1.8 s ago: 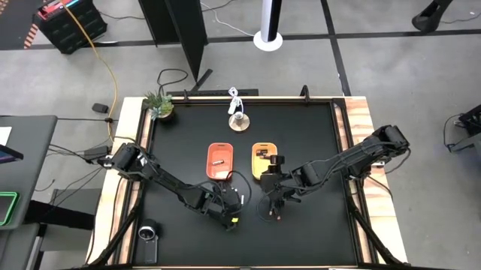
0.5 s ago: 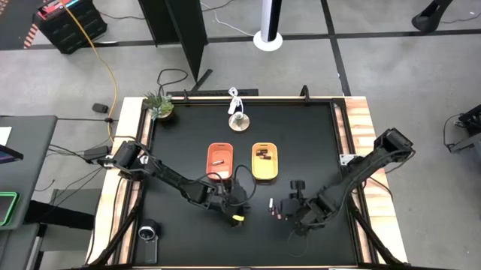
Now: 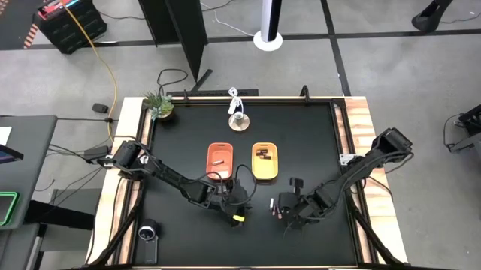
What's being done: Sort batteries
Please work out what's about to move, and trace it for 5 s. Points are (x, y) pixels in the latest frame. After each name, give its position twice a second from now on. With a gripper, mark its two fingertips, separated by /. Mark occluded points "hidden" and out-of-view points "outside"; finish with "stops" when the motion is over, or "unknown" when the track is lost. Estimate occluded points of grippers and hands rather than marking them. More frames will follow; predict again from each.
silver battery: (271, 204) (271, 204) (271, 204) (271, 204) (271, 204) (268, 204) (262, 205) (256, 205) (250, 205) (248, 205) (247, 208)
right gripper: (276, 209)/(276, 204) (274, 208)/(274, 203) (274, 207)/(274, 202) (274, 207)/(274, 202) (273, 207)/(273, 202) (270, 208)/(270, 203) (267, 207)/(267, 203) stops

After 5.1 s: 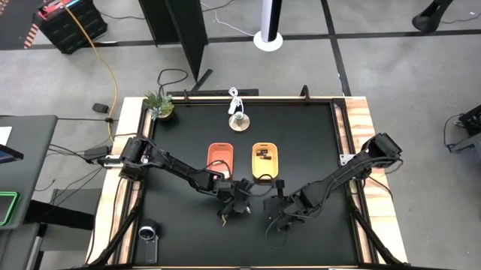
silver battery: (247, 208) (247, 209) (250, 209) (240, 189) (227, 170) (221, 163) stops
left gripper: (245, 211)/(249, 207) (246, 211)/(249, 208) (247, 211)/(250, 208) (238, 191)/(241, 187) (226, 172)/(227, 168) (222, 166)/(223, 160) (225, 184)/(227, 177) (226, 204)/(229, 196) (228, 204)/(231, 196) stops
right gripper: (265, 208)/(265, 204) (265, 208)/(265, 204) (268, 203)/(268, 199) (271, 198)/(271, 194) (272, 197)/(272, 194) (272, 197)/(272, 194) (275, 200)/(275, 195) (289, 211)/(289, 206) stops

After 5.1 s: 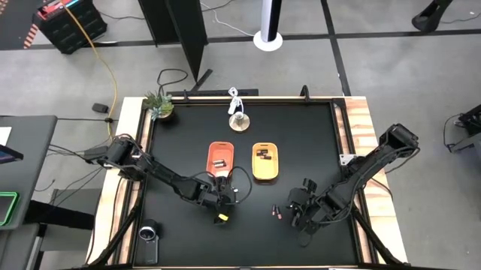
black and copper battery: (279, 213) (279, 213) (279, 213) (279, 213) hidden hidden hidden hidden (246, 250) (230, 256) (221, 259)
left gripper: (231, 202)/(231, 197) (225, 187)/(226, 182) (222, 174)/(222, 169) (221, 175)/(222, 168) (222, 182)/(223, 175) (223, 190)/(224, 183) (224, 196)/(225, 190) (224, 203)/(226, 196) (225, 208)/(226, 201) (224, 212)/(225, 206) (218, 231)/(221, 224)
right gripper: (286, 208)/(288, 204) (286, 208)/(288, 204) (286, 210)/(288, 206) (283, 215)/(284, 210) (278, 215)/(279, 210) (273, 214)/(274, 209) (270, 214)/(271, 209) (267, 214)/(268, 209) (264, 211)/(264, 206) stops

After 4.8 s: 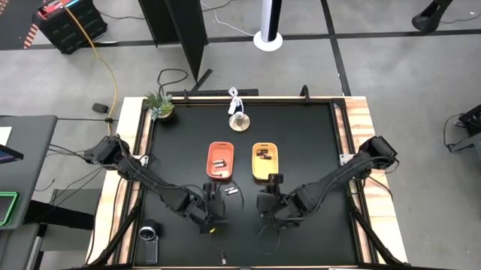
black and copper battery: (223, 257) (218, 261) (214, 263) hidden hidden hidden hidden hidden hidden hidden hidden
left gripper: (222, 218)/(223, 211) (213, 249)/(217, 242) (208, 268)/(213, 261) (208, 268)/(213, 262) outside outside outside outside outside outside outside
right gripper: (260, 212)/(260, 205) (261, 211)/(262, 205) (263, 211)/(263, 205) (263, 216)/(263, 209) (261, 225)/(262, 219) (260, 234)/(261, 229) (259, 235)/(259, 229) (258, 233)/(258, 229) (262, 241)/(262, 236) (255, 244)/(256, 239) (250, 249)/(251, 244)

